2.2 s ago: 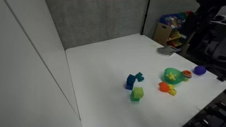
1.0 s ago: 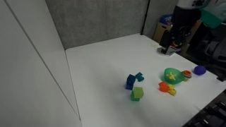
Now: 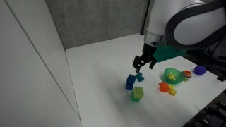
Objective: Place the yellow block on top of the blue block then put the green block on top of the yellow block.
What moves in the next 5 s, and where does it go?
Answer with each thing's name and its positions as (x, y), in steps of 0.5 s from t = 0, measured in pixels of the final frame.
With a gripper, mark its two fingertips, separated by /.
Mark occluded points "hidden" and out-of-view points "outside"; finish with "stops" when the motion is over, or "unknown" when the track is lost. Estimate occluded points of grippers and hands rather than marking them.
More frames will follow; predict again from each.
yellow-green block: (138, 92) (138, 92) (138, 92) (138, 92) (138, 92) (136, 90) (133, 81) (131, 75) stops
gripper: (151, 68)/(138, 72) (149, 80)/(136, 83) (149, 86)/(136, 88) (149, 89)/(136, 90) (146, 91)/(134, 92) (140, 88)/(133, 89) (135, 78)/(129, 78) (134, 72)/(128, 72) (136, 73)/(128, 73) (135, 69)/(123, 70) (137, 74)/(125, 75)

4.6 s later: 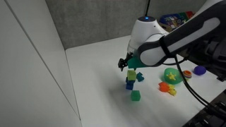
green block: (136, 96) (136, 96) (136, 96) (136, 96) (136, 96) (134, 95) (131, 92) (127, 83) (123, 74) (125, 68) (127, 68)
gripper: (135, 69)/(123, 70) (138, 76)/(126, 78) (142, 81)/(129, 83) (144, 87)/(132, 89) (142, 91)/(130, 93) (139, 93)/(132, 94) (135, 89)/(128, 90) (131, 80)/(124, 81) (128, 70)/(121, 71) (129, 65)/(121, 65) (132, 62)/(126, 63)

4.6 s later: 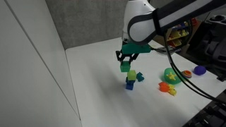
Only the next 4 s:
green block: (125, 67) (127, 68) (129, 69) stops
gripper: (130, 64)/(123, 64) (133, 63)/(126, 64) (134, 66)/(127, 67) (135, 66)/(127, 68) (138, 66)/(127, 68) (136, 63)/(124, 64) (141, 57)/(128, 59) (157, 50)/(144, 52) (183, 41)/(169, 43)

